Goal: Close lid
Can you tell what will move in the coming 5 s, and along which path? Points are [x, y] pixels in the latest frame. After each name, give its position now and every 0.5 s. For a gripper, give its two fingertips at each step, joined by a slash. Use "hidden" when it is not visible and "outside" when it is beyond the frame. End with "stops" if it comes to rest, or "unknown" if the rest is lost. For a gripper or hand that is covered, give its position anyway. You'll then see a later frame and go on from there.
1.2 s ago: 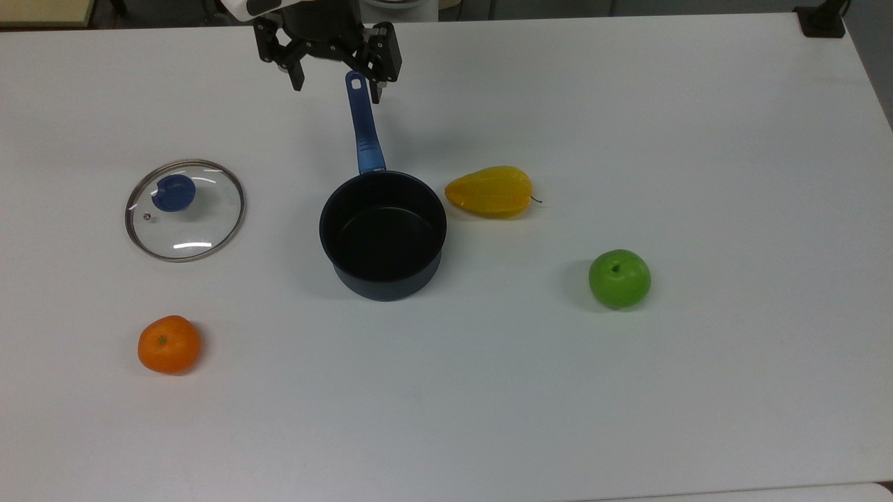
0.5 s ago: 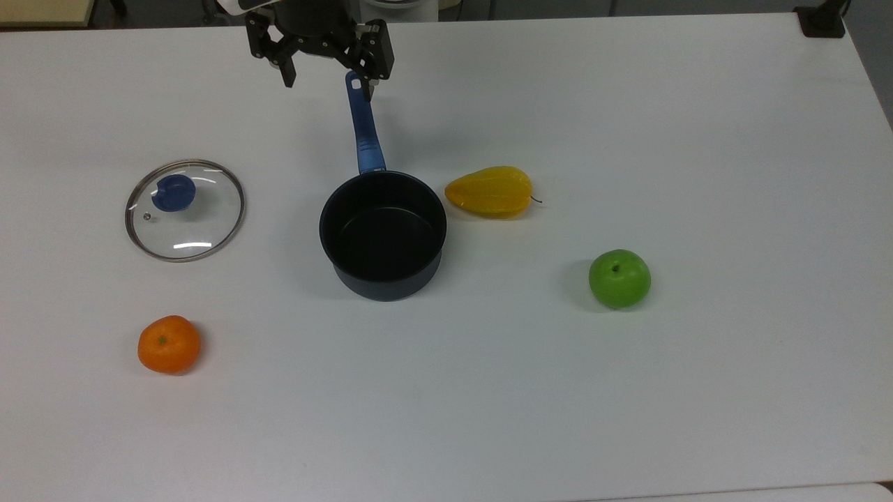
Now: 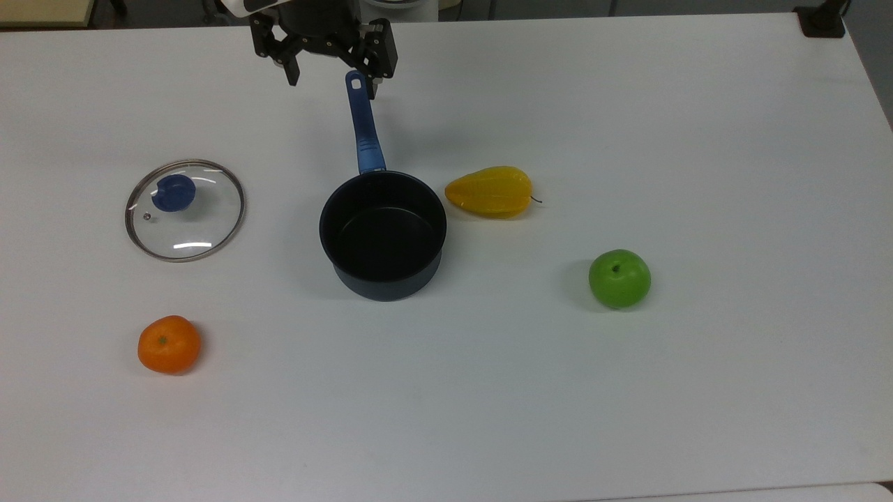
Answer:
glass lid with blue knob: [184, 209] [184, 209] [184, 209] [184, 209] [184, 209] [184, 209] [184, 209] [184, 209] [183, 209] [175, 202] [167, 172]
gripper: [297, 81]/[369, 93] [295, 78]/[367, 90] [293, 77]/[365, 90] [293, 77]/[364, 90] [248, 91]/[318, 105] [176, 127]/[241, 142] [145, 159]/[207, 169] [143, 185]/[198, 192] [153, 190]/[194, 195] [148, 189]/[188, 194] [132, 148]/[174, 154]

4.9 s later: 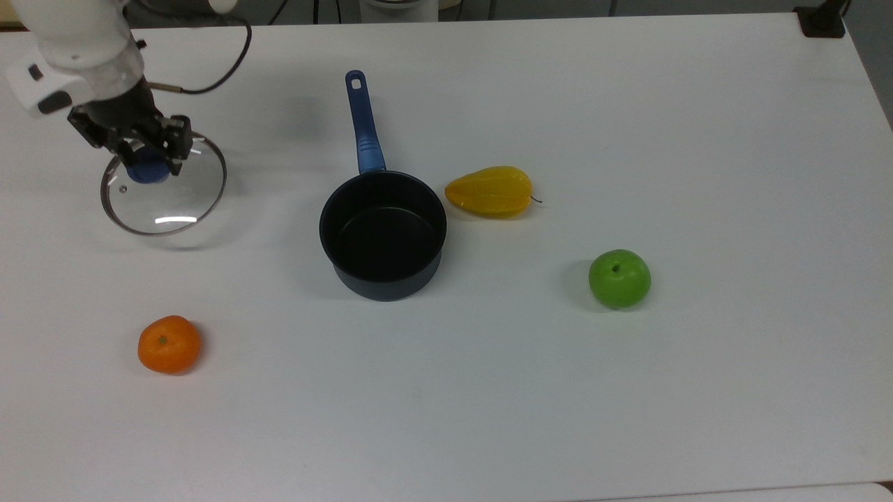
glass lid with blue knob: [163, 183] [207, 164] [307, 183] [368, 201] [379, 219] [383, 228] stops
gripper: [134, 163]/[175, 169] [163, 143]/[206, 150] [287, 162]/[333, 167] [342, 182]/[387, 187] [356, 199]/[399, 204] [360, 205]/[402, 210] [359, 214]/[401, 219] [347, 208]/[413, 216] [323, 171]/[393, 182] [303, 99]/[375, 111] [296, 73]/[367, 84]

